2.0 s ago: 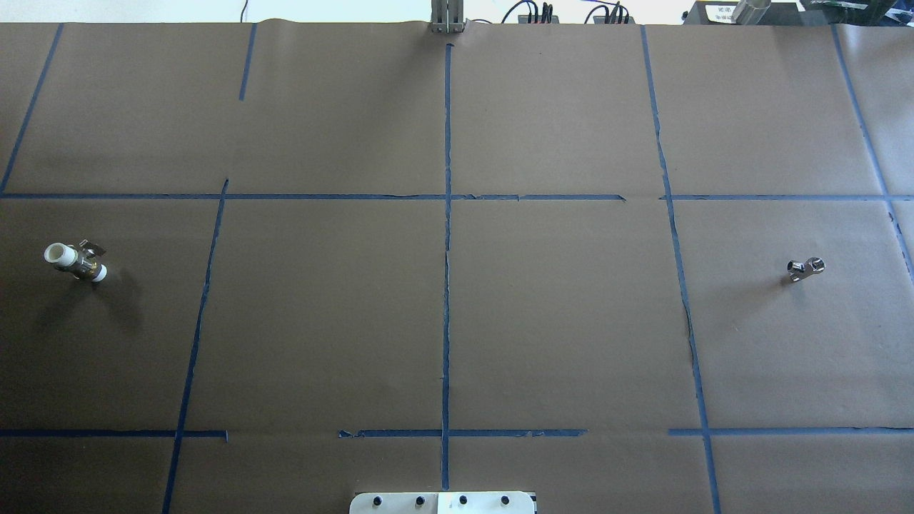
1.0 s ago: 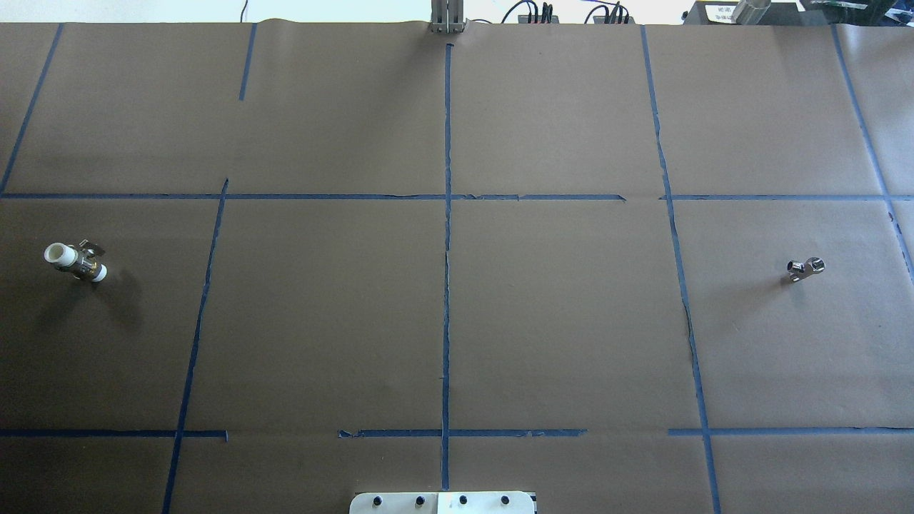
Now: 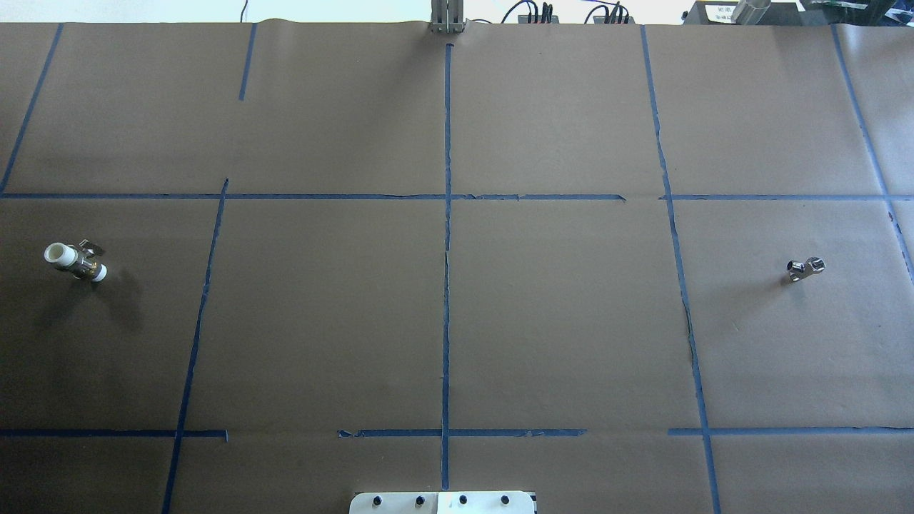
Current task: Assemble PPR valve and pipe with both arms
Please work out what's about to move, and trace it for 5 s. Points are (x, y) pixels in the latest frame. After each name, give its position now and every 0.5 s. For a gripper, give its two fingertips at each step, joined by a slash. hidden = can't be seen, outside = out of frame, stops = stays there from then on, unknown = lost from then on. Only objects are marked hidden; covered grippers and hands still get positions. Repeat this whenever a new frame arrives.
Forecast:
white PPR valve with metal body: (77, 261) (77, 261) (77, 261) (77, 261) (78, 260) (79, 259) (113, 255) (210, 243) (308, 232) (400, 233) (447, 280)
robot's left gripper: outside (4, 240)/(56, 249) (30, 255)/(82, 265) (34, 255)/(86, 265) (40, 253)/(91, 263) (56, 255)/(87, 262) (74, 245)/(98, 250) (135, 200)/(161, 203) (262, 203)/(290, 206) (396, 233)/(423, 236) (434, 271)/(461, 275)

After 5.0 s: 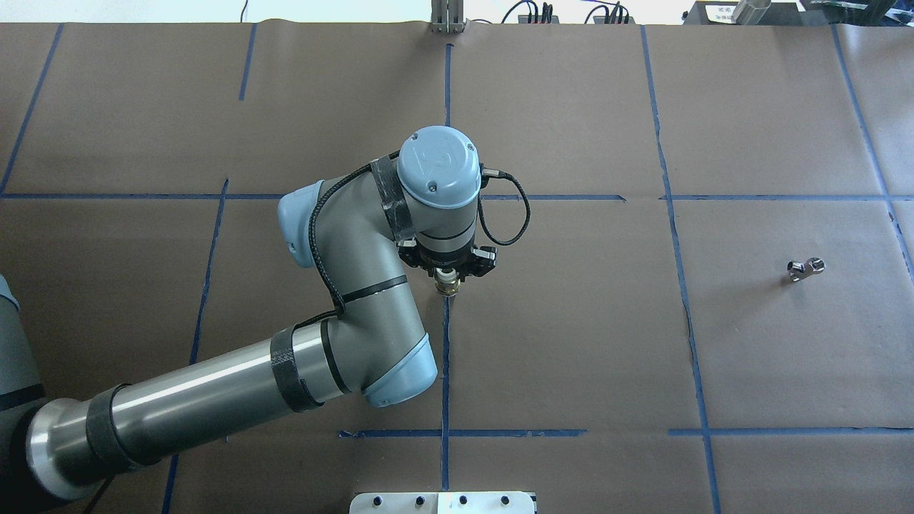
robot's left gripper: (434, 271)/(461, 275) (434, 278)/(460, 282) (430, 276)/(465, 281) (408, 256)/(465, 263) (298, 222)/(355, 232) (110, 171)/(163, 189) outside outside stops
robot's right gripper: outside outside outside outside outside outside outside (888, 209)/outside (836, 250)/(880, 232) (809, 265)/(851, 247) (805, 276)/(844, 259)

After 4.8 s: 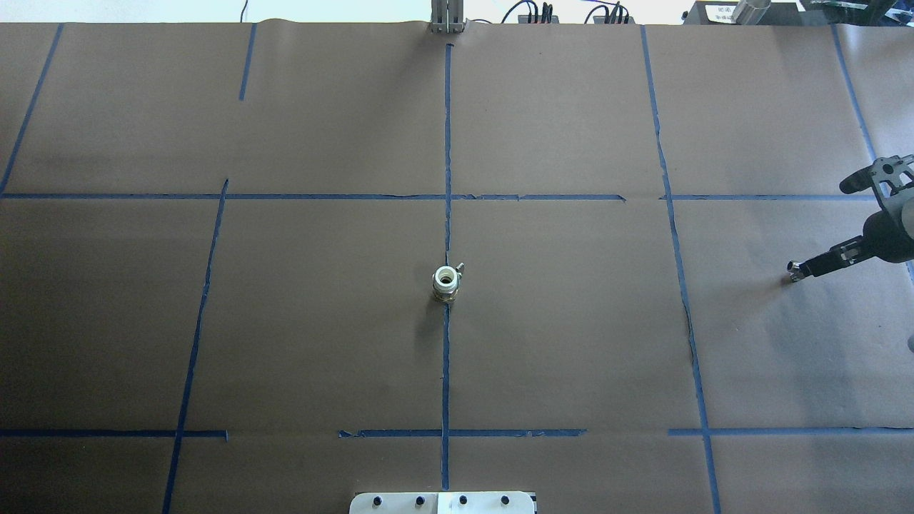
small chrome pipe fitting: (804, 268) (804, 268) (805, 268) (751, 242) (697, 215) (661, 197) hidden hidden hidden hidden hidden
robot's right gripper: (807, 273)/(848, 255) (803, 276)/(836, 261) (809, 275)/(827, 267) (806, 265)/(819, 259) (750, 216)/(766, 211) (610, 204)/(628, 201) (493, 238)/(512, 237) (436, 252)/(456, 252) (438, 266)/(456, 266) (439, 274)/(457, 274) (439, 278)/(457, 278)

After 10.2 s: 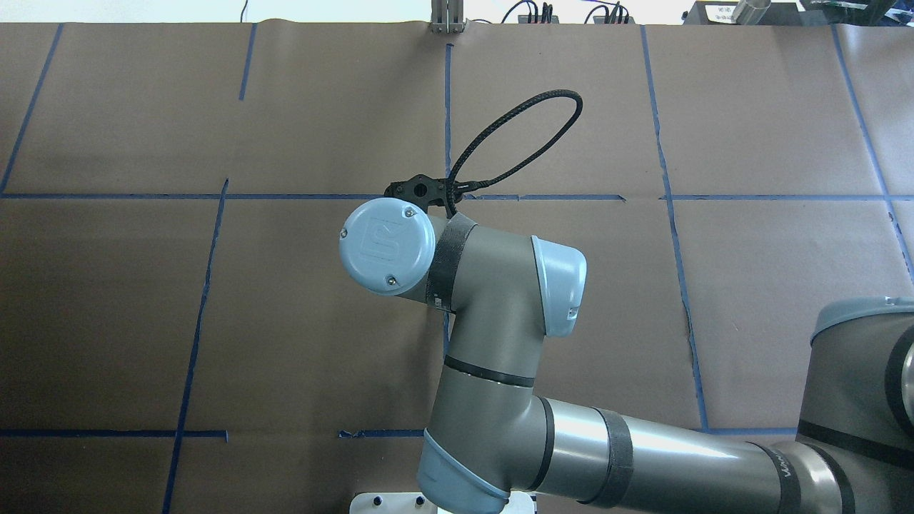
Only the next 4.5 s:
robot's right gripper: (440, 283)/(459, 282) (438, 282)/(456, 281) (436, 282)/(454, 281) (433, 283)/(460, 281) (416, 279)/(475, 276) (466, 218)/(527, 211) (640, 140)/(696, 126) (853, 153)/(903, 135) outside outside

